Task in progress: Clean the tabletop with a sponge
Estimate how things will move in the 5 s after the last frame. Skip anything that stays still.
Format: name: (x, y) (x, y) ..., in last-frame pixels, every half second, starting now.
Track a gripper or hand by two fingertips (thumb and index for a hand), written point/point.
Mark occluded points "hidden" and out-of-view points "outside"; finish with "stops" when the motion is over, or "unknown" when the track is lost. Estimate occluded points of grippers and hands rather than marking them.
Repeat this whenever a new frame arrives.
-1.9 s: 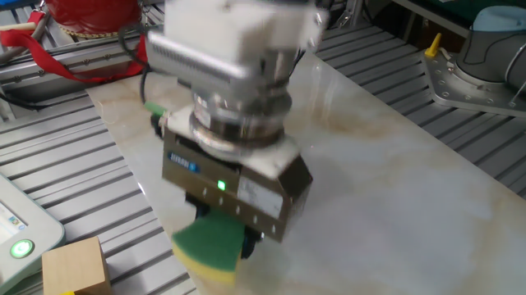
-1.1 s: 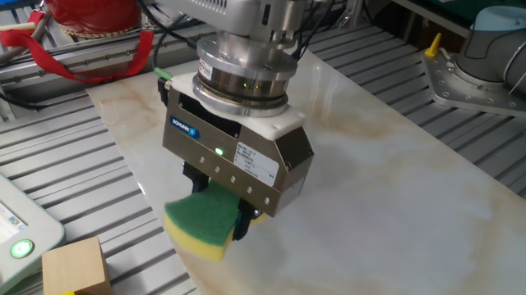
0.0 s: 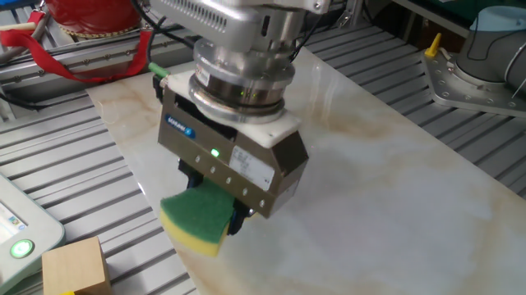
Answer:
green and yellow sponge: (210, 212) (238, 189) (256, 182) (261, 183) (261, 193) (263, 202) (288, 202) (386, 214) (433, 219) (451, 219) (452, 227)
robot gripper: (191, 207)/(232, 234) (217, 185)/(261, 214) (234, 177)/(281, 207) (239, 177)/(287, 207) (240, 187)/(288, 216) (242, 196)/(291, 225) (266, 197)/(318, 229) (354, 216)/(426, 242) (397, 223)/(479, 246) (418, 223)/(505, 243) (417, 230)/(504, 252)
human hand: outside outside outside outside outside outside outside (495, 282)/(524, 266) (478, 276)/(521, 253) (436, 260)/(513, 221) (428, 272)/(511, 223)

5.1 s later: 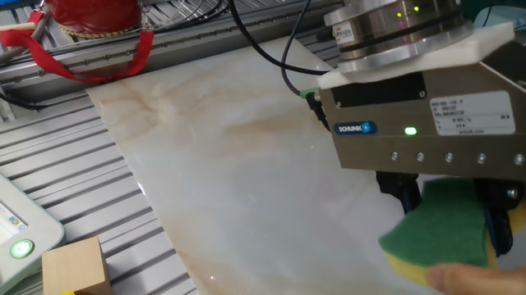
green and yellow sponge: (451, 229) (444, 238) (438, 244) (417, 250) (407, 262) (399, 274) (390, 283) (359, 291) (299, 291) (233, 284) (207, 270)
robot gripper: (416, 232)/(503, 255) (407, 238)/(492, 263) (401, 243)/(485, 268) (382, 247)/(461, 273) (372, 258)/(449, 282) (365, 270)/(439, 291) (356, 279)/(429, 293) (330, 289)/(396, 293) (277, 291)/(332, 293) (215, 280)/(259, 293) (190, 265)/(229, 290)
human hand: (428, 276)/(511, 225) (425, 288)/(506, 229) (421, 292)/(501, 234) (398, 254)/(483, 237) (388, 260)/(481, 250) (380, 277)/(484, 266) (377, 284)/(485, 272) outside outside outside outside

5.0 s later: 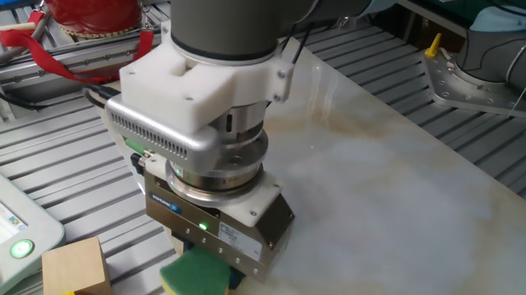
green and yellow sponge: (207, 270) (210, 272) (213, 275) (215, 276) (217, 277) (218, 277) (218, 278) (217, 280) (217, 281) (219, 283) (221, 285)
robot gripper: (190, 265)/(229, 290) (193, 267)/(232, 292) (196, 268)/(234, 293) (199, 270)/(237, 293) (201, 270)/(239, 293) (203, 270)/(240, 293) (203, 272)/(240, 293) (202, 273)/(239, 293) (202, 275)/(239, 293) (204, 276)/(241, 293) (207, 278)/(244, 293)

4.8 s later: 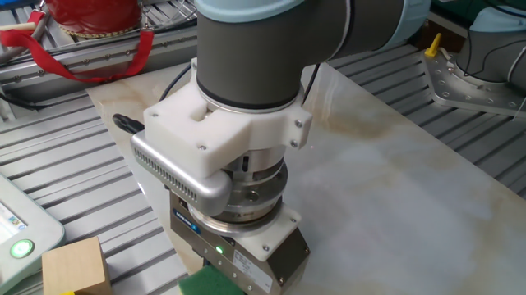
green and yellow sponge: (221, 284) (222, 286) (222, 288) (223, 289) (224, 292) (230, 293) (237, 293) hidden hidden hidden hidden
robot gripper: (206, 278)/(243, 293) (207, 279)/(244, 293) (207, 281)/(244, 293) (209, 283)/(245, 293) (210, 287)/(247, 293) (217, 293)/(254, 293) (224, 293)/(261, 293) (229, 293)/(266, 293) outside outside outside

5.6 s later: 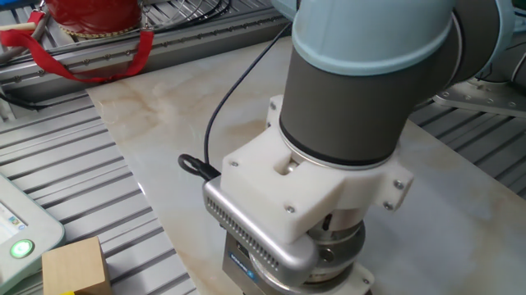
green and yellow sponge: hidden hidden hidden hidden hidden hidden hidden hidden (239, 281) (218, 243) (216, 221)
robot gripper: outside outside outside outside outside outside outside outside (222, 272)/(267, 290) (202, 235)/(245, 262) (199, 215)/(240, 239)

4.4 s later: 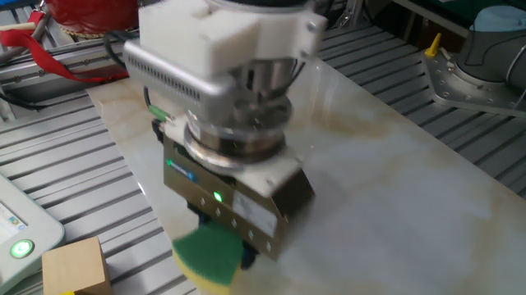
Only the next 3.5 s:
green and yellow sponge: (219, 248) (216, 222) (217, 217) (215, 212) (224, 195) (240, 176) (250, 167) (245, 170)
robot gripper: (203, 239)/(246, 268) (199, 216)/(240, 240) (200, 211)/(239, 234) (198, 205)/(237, 229) (206, 188)/(245, 212) (222, 171)/(263, 194) (232, 163)/(273, 187) (227, 165)/(268, 189)

